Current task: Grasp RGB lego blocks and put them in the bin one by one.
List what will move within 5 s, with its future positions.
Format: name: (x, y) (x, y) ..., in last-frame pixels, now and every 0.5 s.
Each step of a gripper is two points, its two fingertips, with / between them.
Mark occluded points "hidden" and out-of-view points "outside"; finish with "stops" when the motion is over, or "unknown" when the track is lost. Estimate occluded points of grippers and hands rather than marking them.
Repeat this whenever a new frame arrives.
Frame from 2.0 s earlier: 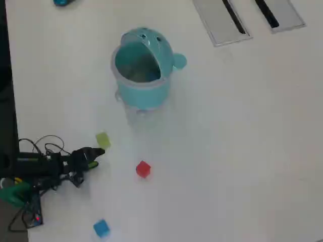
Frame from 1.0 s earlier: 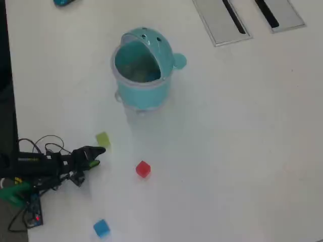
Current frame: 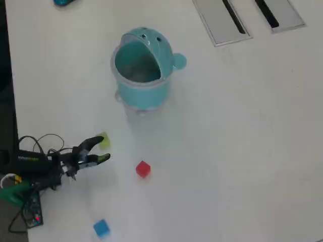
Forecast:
gripper: (105, 140)/(108, 152) (104, 141)/(107, 155) (105, 148)/(107, 162) (106, 150)/(106, 165) (113, 150)/(112, 163) (127, 145)/(128, 158) (143, 149)/(144, 161) (144, 153)/(142, 165) (145, 154)/(139, 164) (151, 159)/(144, 169) (149, 164)/(142, 173)

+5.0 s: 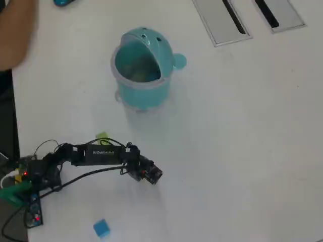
red block: (143, 170) (141, 170) (138, 169) (140, 169) (151, 165) (143, 145) (130, 121) (123, 94) (126, 72) (130, 63) (132, 62)
gripper: (149, 164)/(142, 173) (146, 165)/(139, 175) (139, 159)/(133, 169) (136, 160)/(132, 169) (143, 160)/(140, 167) (156, 144)/(156, 152) (133, 117)/(135, 125) (116, 92)/(121, 98) (126, 71)/(132, 77) (127, 62)/(133, 67) (126, 57)/(132, 63)

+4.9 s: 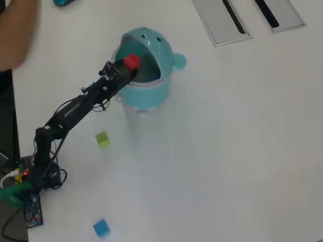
gripper: (127, 58)/(133, 64) (133, 65)/(139, 72) (139, 86)/(144, 95) (121, 107)/(126, 114) (101, 124)/(107, 134) (87, 134)/(93, 144) (82, 130)/(90, 138) (91, 131)/(97, 140) (93, 129)/(99, 138) (96, 130)/(100, 140) (97, 131)/(102, 140)

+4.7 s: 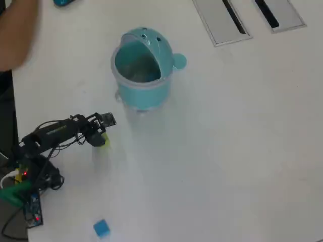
green block: (103, 140) (104, 141) (107, 139) (119, 124) (119, 112) (119, 108) stops
gripper: (97, 129)/(101, 139) (100, 134)/(103, 141) (104, 134)/(106, 141) (114, 116)/(117, 122) (127, 109)/(127, 110) (115, 108)/(120, 119) (111, 105)/(118, 115) (103, 96)/(112, 104) (91, 95)/(101, 100) (93, 104)/(104, 108) (101, 100)/(111, 105)

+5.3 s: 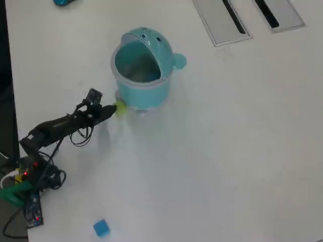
green block: (119, 108) (119, 108) (120, 107) (122, 107) (125, 107) (123, 101) (116, 87) (114, 72) (121, 57) (140, 68) (146, 76)
gripper: (102, 98)/(112, 103) (107, 99)/(117, 104) (113, 101)/(123, 106) (118, 106)/(124, 109) (126, 102)/(131, 106) (123, 99)/(129, 103) (118, 91)/(123, 96) (109, 66)/(115, 71) (119, 51)/(125, 55) (128, 53)/(136, 57) (138, 60)/(147, 68)

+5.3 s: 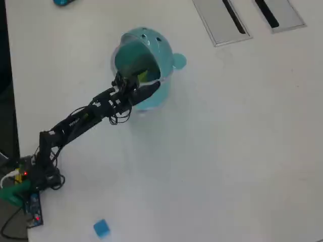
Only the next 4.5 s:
gripper: (150, 68)/(158, 78) (149, 92)/(154, 104) (142, 110)/(145, 126) (145, 146)/(143, 162) (139, 181)/(132, 196) (129, 201)/(120, 215) (127, 222)/(116, 235) (117, 231)/(105, 241) (113, 225)/(101, 236) (114, 227)/(101, 236)

